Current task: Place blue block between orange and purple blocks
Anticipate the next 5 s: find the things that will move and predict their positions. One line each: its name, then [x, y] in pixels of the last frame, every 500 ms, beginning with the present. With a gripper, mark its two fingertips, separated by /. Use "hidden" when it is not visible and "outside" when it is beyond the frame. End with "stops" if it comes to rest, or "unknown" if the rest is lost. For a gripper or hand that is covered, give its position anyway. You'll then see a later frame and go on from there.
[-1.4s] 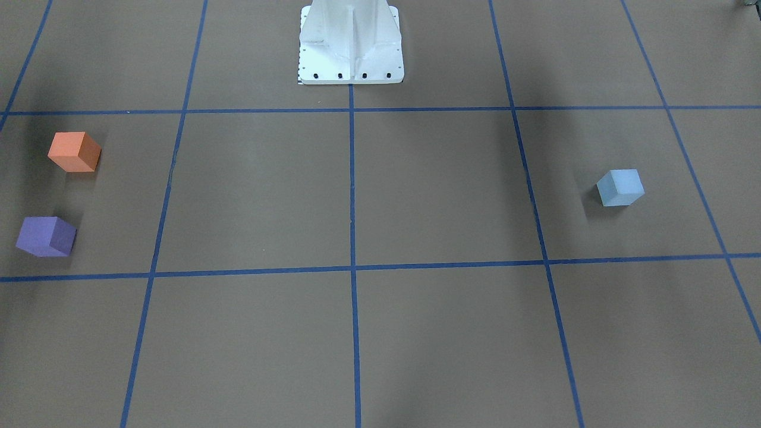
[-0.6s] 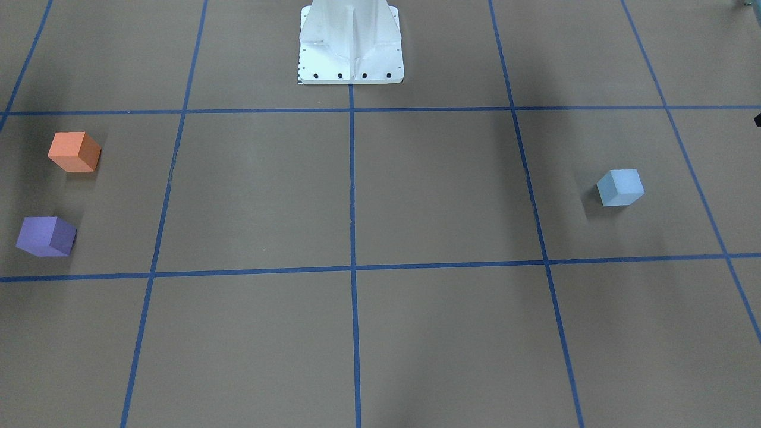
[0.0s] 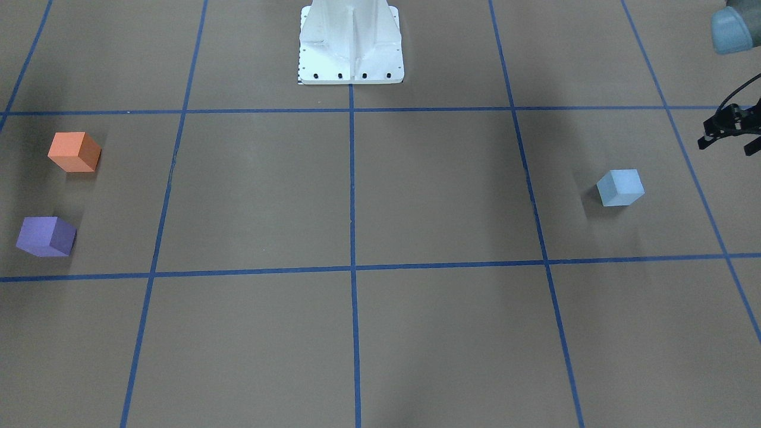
light blue block: [620, 187] [620, 187] [620, 187] [619, 187] [617, 187] [614, 188] [522, 186] [400, 184] [318, 193] [290, 197] [283, 197]
robot's left gripper: [745, 152]/[702, 146] [676, 172]/[637, 167] [650, 186]/[613, 181] [644, 194]/[607, 190] [637, 191]/[601, 189] [626, 190]/[602, 190] [567, 184]/[541, 186] [414, 178]/[388, 180] [319, 195]/[292, 196] [298, 197]/[270, 198] [300, 193]/[256, 193]
robot's right gripper: outside outside outside outside outside outside outside outside outside outside [29, 174]/outside

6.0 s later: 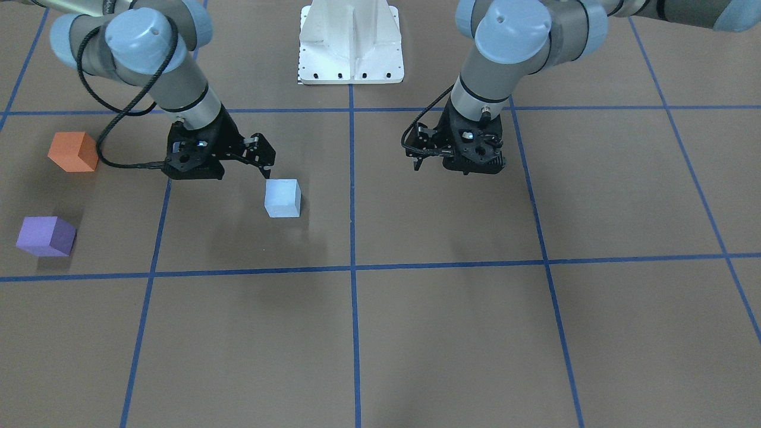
light blue block: [283, 197] [283, 197] [282, 197] [264, 189] [246, 181] [180, 177] [77, 183] [55, 188] [51, 194] [52, 199] [55, 200]
robot's right gripper: [265, 177]/[222, 178] [293, 186]/[251, 186] [300, 200]/[259, 201] [301, 205]/[263, 206] [290, 193]/[263, 194] [187, 181]/[159, 181] [93, 188]/[62, 187] [73, 194]/[42, 192] [69, 201]/[39, 199] [69, 207]/[40, 205] [75, 207]/[46, 206]

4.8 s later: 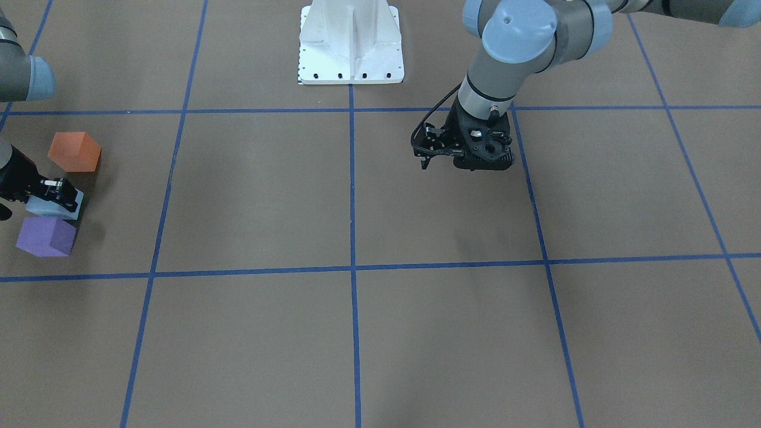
robot's left gripper: [469, 167]/[426, 165] [469, 167]/[425, 165] [469, 167]/[425, 165] [467, 167]/[423, 165] [475, 168]/[430, 167] [548, 166]/[503, 161] [702, 163]/[652, 150] outside/[738, 141] outside/[746, 138] outside/[745, 133] outside/[741, 126]
robot's right gripper: [72, 208]/[44, 206] [79, 204]/[51, 204] [84, 201]/[48, 201] [83, 188]/[40, 190] [34, 160]/outside outside outside outside outside outside outside

